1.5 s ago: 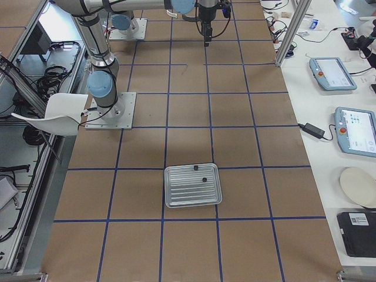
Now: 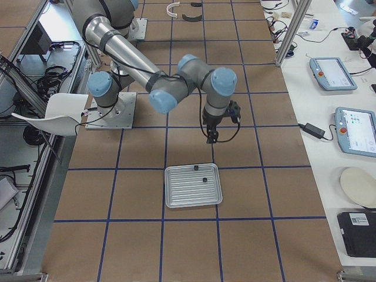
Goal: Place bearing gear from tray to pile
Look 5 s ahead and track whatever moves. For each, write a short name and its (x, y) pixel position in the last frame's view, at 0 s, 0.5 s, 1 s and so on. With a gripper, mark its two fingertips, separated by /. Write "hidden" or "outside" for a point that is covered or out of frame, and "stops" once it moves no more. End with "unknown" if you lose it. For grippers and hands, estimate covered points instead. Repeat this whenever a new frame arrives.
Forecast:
small black bearing gear: (204, 180) (205, 180) (205, 180) (205, 180) (205, 180) (205, 181) (205, 181) (206, 182) (206, 179) (217, 139) (220, 105)
robot's right gripper: (205, 125)/(209, 142) (204, 166)/(210, 184) (201, 172)/(207, 189) (200, 173)/(205, 187) (201, 177)/(203, 185) (201, 178)/(203, 186) (202, 178)/(204, 185) (203, 179)/(204, 184) (204, 178)/(205, 182) (216, 142)/(218, 147) (223, 92)/(223, 96)

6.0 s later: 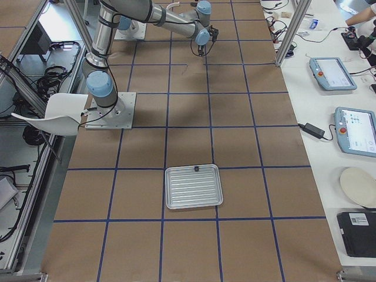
small black bearing gear: (201, 55) hidden hidden hidden hidden (201, 56) (201, 56) (200, 55) (205, 44) (210, 31) (210, 16)
robot's left gripper: outside outside/(200, 1) (203, 2)/(205, 10) (207, 25)/(208, 33) (205, 39)/(205, 48) (202, 46)/(202, 54) (201, 49)/(200, 55) (200, 51)/(200, 54) (205, 43)/(205, 45) (210, 20)/(210, 22) (204, 3)/(204, 5)
robot's right gripper: (201, 53)/(201, 55) (207, 51)/(207, 60) (222, 69)/(226, 81) (219, 104)/(229, 116) (202, 139)/(217, 149) (192, 162)/(210, 168) (190, 167)/(208, 167) (190, 169)/(207, 168) (191, 171)/(205, 169) (192, 171)/(203, 169) (195, 171)/(199, 170)

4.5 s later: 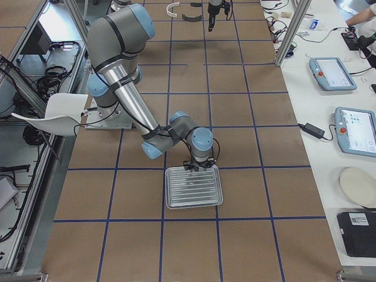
small black bearing gear: (210, 31) (210, 16) hidden hidden hidden hidden hidden hidden hidden hidden hidden
small black bearing gear: (196, 169) (197, 168) (202, 160) (211, 137) (217, 113) (206, 85) (194, 56) stops
robot's left gripper: (210, 19)/(210, 21) (203, 3)/(204, 5) outside/(194, 2) (191, 7)/(191, 9) (190, 8)/(190, 10) (190, 8)/(190, 11) (192, 3)/(193, 9) outside/(202, 1) (206, 1)/(208, 8) (206, 18)/(206, 25) (201, 36)/(200, 44)
robot's right gripper: (192, 171)/(203, 169) (195, 171)/(199, 170) (198, 165)/(203, 166) (211, 138)/(215, 140) (216, 95)/(220, 97) (204, 67)/(206, 70) (194, 54)/(194, 56) (195, 49)/(196, 54) (217, 59)/(217, 69) (224, 83)/(224, 95) (209, 58)/(209, 70)

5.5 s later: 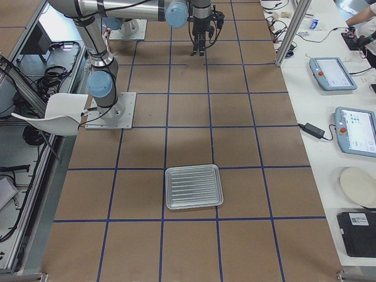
robot's left gripper: (194, 45)/(193, 53) (191, 49)/(190, 54) (191, 49)/(190, 54) (191, 50)/(190, 53) (194, 47)/(194, 49) (204, 30)/(204, 32) (206, 4)/(206, 6) outside outside/(194, 1) (191, 5)/(191, 7) (190, 7)/(190, 9)
robot's right gripper: (201, 43)/(201, 54) (200, 40)/(201, 51) (198, 38)/(201, 49) (195, 39)/(199, 49) (196, 38)/(200, 49) stops

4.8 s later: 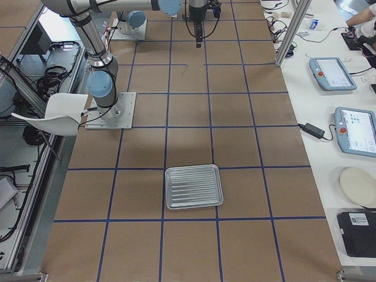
robot's left gripper: (190, 7)/(190, 8) (190, 8)/(190, 9) (190, 7)/(190, 8) (190, 7)/(190, 9) (192, 3)/(192, 7) outside outside outside outside stops

